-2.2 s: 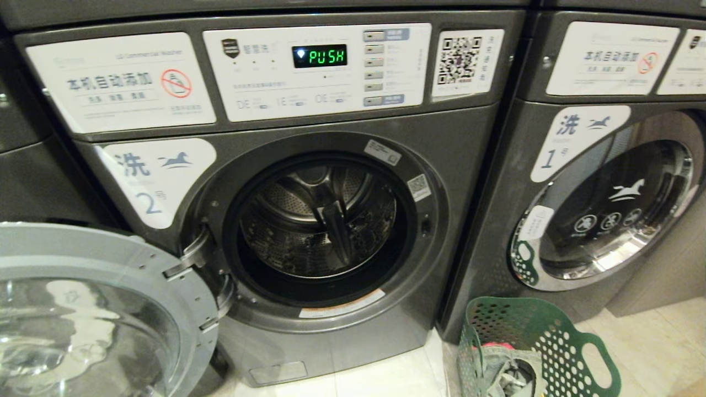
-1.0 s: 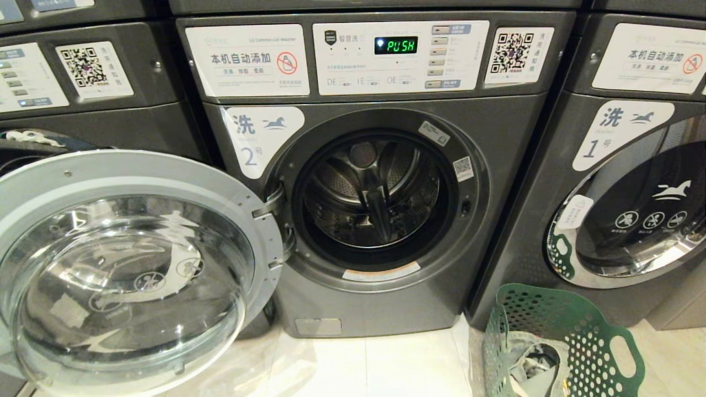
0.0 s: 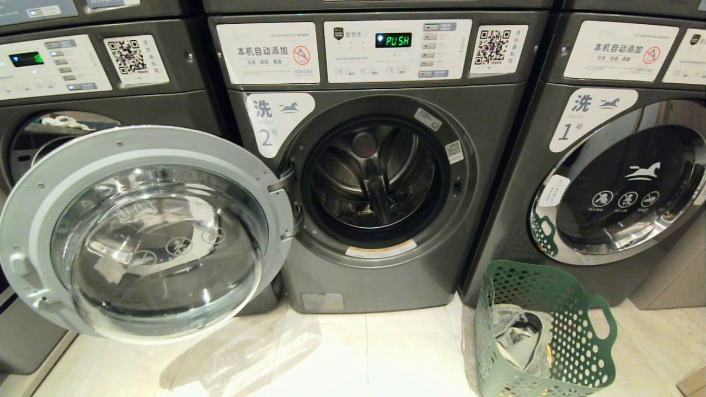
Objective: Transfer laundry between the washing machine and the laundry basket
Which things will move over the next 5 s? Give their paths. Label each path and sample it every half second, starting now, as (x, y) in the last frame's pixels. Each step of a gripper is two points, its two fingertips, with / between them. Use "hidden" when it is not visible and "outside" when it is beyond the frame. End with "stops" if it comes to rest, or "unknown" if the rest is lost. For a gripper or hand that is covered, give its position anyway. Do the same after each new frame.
round glass washing machine door: (147, 233) (146, 232) (145, 232) (145, 232) (145, 232) (144, 231) (138, 243) (142, 261) (214, 265) (317, 261) (350, 242)
robot's left gripper: outside outside outside outside (5, 144)/(6, 143) (31, 166)/(32, 165) (48, 184)/(49, 182) (63, 200)/(64, 198) (143, 225)/(144, 223) (197, 212)/(199, 212) (60, 227)/(63, 227)

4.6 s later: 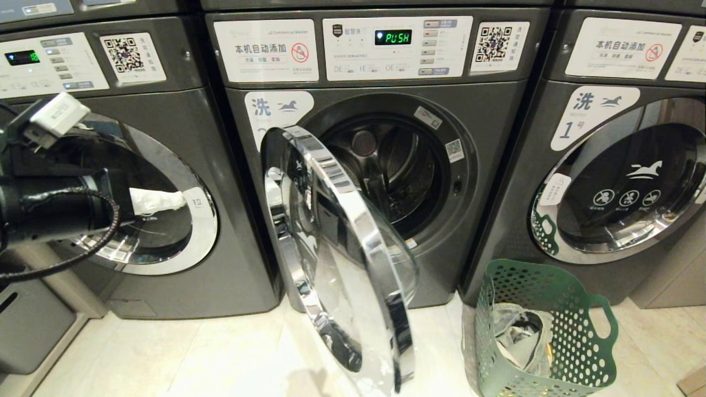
round glass washing machine door: (338, 260) (354, 237) (370, 214) (385, 192) (382, 190) (380, 183) stops
robot's left gripper: (183, 202)/(184, 201) (30, 252)/(33, 252) outside outside outside outside outside outside outside outside outside
robot's right gripper: outside outside (560, 271)/(561, 271) (483, 236)/(484, 236) (467, 224)/(468, 224) (462, 203)/(463, 203) (458, 188)/(459, 188) (461, 194)/(462, 194) (486, 193)/(488, 193) (596, 295)/(598, 295) outside

